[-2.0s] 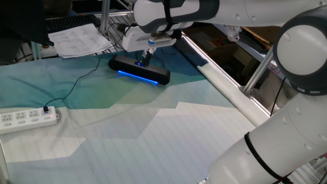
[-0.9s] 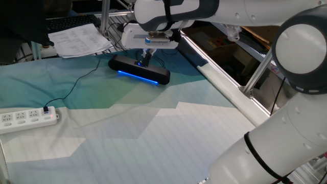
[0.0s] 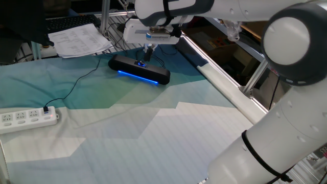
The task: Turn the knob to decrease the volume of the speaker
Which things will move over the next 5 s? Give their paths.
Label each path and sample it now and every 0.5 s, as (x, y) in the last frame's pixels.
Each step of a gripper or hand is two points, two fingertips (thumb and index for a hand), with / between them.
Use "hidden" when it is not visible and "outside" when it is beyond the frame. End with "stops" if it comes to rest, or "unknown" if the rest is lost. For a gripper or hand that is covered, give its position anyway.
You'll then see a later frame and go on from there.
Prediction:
black speaker with blue light: (139, 70) (139, 70) (139, 70) (139, 70) (136, 83) (134, 93) stops
human hand: outside (47, 89)/(55, 81) (117, 66)/(117, 50) (125, 69)/(125, 56) (120, 76)/(123, 60) (115, 81)/(121, 63) outside outside outside outside outside
gripper: (147, 60)/(147, 60) (147, 55)/(147, 55) (148, 51)/(148, 51) (148, 52)/(148, 52) (148, 52)/(148, 52) (148, 52)/(148, 52) (148, 53)/(148, 53) (147, 58)/(147, 58) (146, 64)/(146, 64) (145, 67)/(145, 67) (144, 70)/(144, 70)

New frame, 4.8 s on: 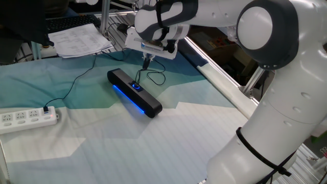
gripper: (145, 68)/(145, 68) (144, 71)/(144, 71) (143, 74)/(143, 74) (140, 75)/(140, 75) (140, 76)/(140, 76) (139, 75)/(139, 75) (139, 75)/(139, 75) (139, 75)/(139, 75) (138, 76)/(138, 76) (135, 78)/(135, 78) (137, 81)/(137, 81)

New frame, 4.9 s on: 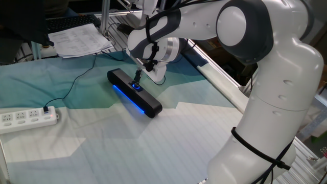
gripper: (137, 81)/(137, 81) (136, 82)/(136, 82) (136, 82)/(136, 82) (136, 82)/(136, 82) (142, 89)/(130, 77) stops

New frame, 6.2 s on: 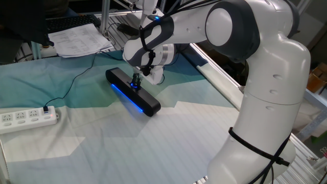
gripper: (142, 90)/(129, 79) (137, 86)/(134, 83) stops

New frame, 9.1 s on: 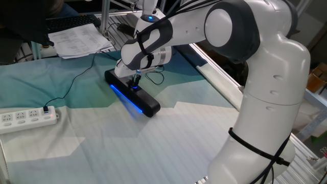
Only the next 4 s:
gripper: (135, 84)/(132, 85) (135, 84)/(132, 85) (135, 84)/(132, 85) (143, 92)/(128, 99) (145, 88)/(131, 94) (149, 82)/(133, 87) (153, 76)/(138, 81) (157, 71)/(141, 75) (157, 70)/(142, 75)

